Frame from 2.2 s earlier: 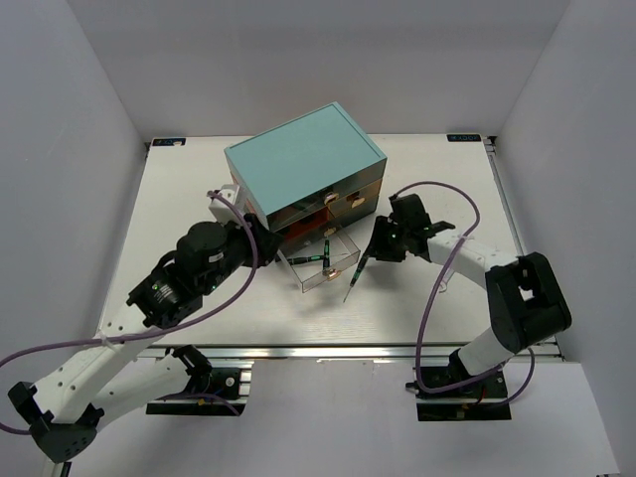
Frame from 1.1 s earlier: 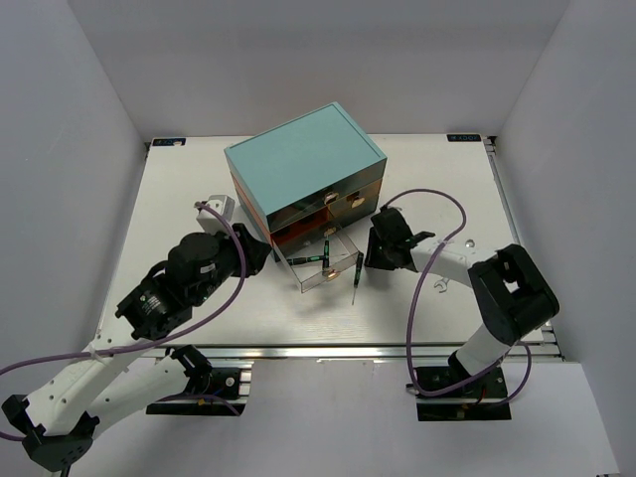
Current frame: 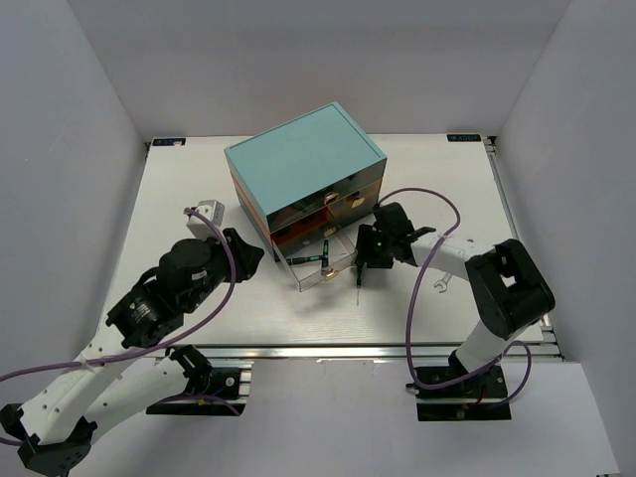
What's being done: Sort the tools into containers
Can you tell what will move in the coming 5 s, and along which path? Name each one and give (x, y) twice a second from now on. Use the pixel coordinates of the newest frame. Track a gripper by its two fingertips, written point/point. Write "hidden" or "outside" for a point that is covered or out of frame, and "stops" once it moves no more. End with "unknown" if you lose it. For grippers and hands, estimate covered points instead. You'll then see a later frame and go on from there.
green and black screwdriver: (359, 277) (371, 277) (387, 273) (355, 245) (310, 226) (309, 262) (309, 263) hidden hidden hidden hidden
small clear drawer: (318, 258) (315, 257) (315, 257) (315, 257) (315, 257) (315, 257) (315, 257) (307, 247) (300, 235) (297, 228) (297, 228)
robot's left gripper: (252, 249)/(262, 249) (247, 250)/(256, 250) (250, 250)/(259, 250) (254, 248)/(264, 248) (254, 245)/(263, 246) (260, 240)/(262, 240) (270, 216)/(279, 217) (252, 205)/(269, 205) (247, 212)/(264, 212) (243, 225)/(259, 224) (248, 227)/(257, 227)
robot's right gripper: (351, 263)/(366, 265) (362, 264)/(371, 264) (390, 262)/(394, 262) (370, 212)/(373, 210) (294, 229)/(294, 224) (303, 243)/(302, 232) (347, 289)/(347, 289) (326, 272)/(326, 272) (315, 241)/(315, 241) (312, 226)/(312, 223) (358, 228)/(365, 219)

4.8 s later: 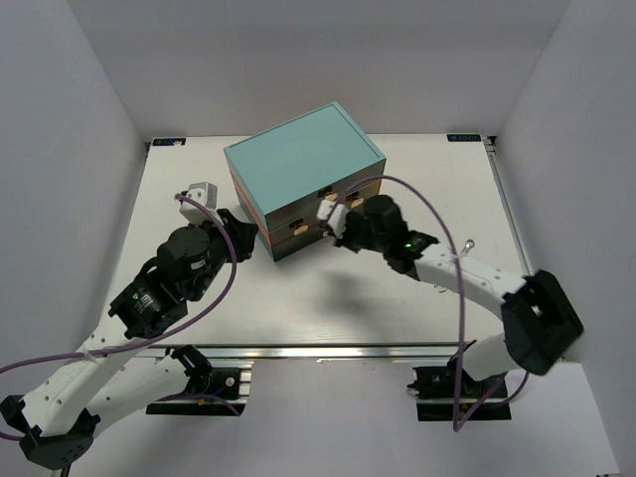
robot's left gripper: (249, 225)/(255, 225) (247, 227)/(265, 226) (249, 226)/(266, 225) (250, 226)/(268, 225) (250, 226)/(268, 226) (262, 222)/(279, 221) (263, 219)/(280, 218) (262, 218)/(279, 217) (267, 219)/(284, 218) stops
robot's right gripper: (330, 231)/(330, 231) (365, 240)/(376, 232) (352, 214)/(363, 215) (339, 242)/(350, 246) (327, 231)/(340, 242) (323, 229)/(332, 238) (323, 224)/(330, 233) (331, 233)/(339, 244) (323, 225)/(330, 235) (322, 224)/(324, 228) (338, 242)/(340, 245)

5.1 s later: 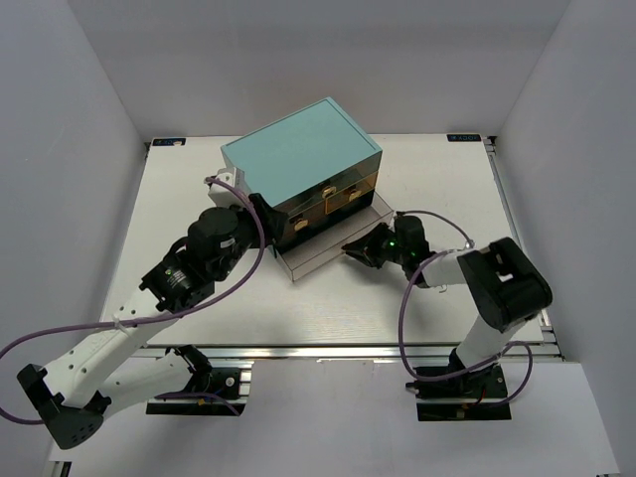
silver wrench: (454, 265) (454, 265) (454, 265) (454, 265) (454, 266) (456, 266) (447, 263) (434, 255) (399, 241) (350, 226) (333, 232)
robot's left gripper: (268, 214)/(286, 213) (268, 212)/(281, 212) (253, 217)/(268, 218) (249, 221)/(265, 220) (249, 224)/(264, 223) (240, 228)/(256, 227) stops
robot's right gripper: (346, 247)/(348, 250) (359, 252)/(369, 255) (445, 225)/(457, 228) (457, 258)/(474, 266) (448, 260)/(464, 266) (458, 263)/(458, 263) (445, 256)/(446, 256) (435, 249)/(436, 250) (406, 228)/(407, 229) (350, 221)/(351, 222) (334, 209)/(339, 215)

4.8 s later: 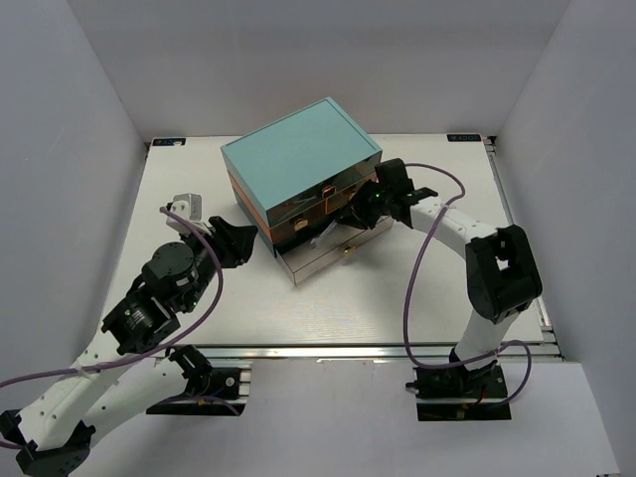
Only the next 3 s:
silver wrench: (333, 226) (334, 241) (334, 249) (325, 240) hidden hidden hidden
wide clear drawer: (334, 240) (334, 240) (334, 239) (329, 231) (324, 225) stops
robot's left gripper: (240, 227)/(255, 226) (241, 225)/(254, 224) (260, 204)/(274, 205) (249, 206)/(265, 205) (257, 210)/(273, 208) (248, 212)/(280, 209) (254, 219)/(286, 219)
robot's right gripper: (336, 215)/(341, 220) (344, 214)/(344, 214) (377, 246)/(377, 246) (349, 232)/(349, 232) (334, 221)/(334, 221) (360, 227)/(380, 227) (389, 208)/(418, 201)

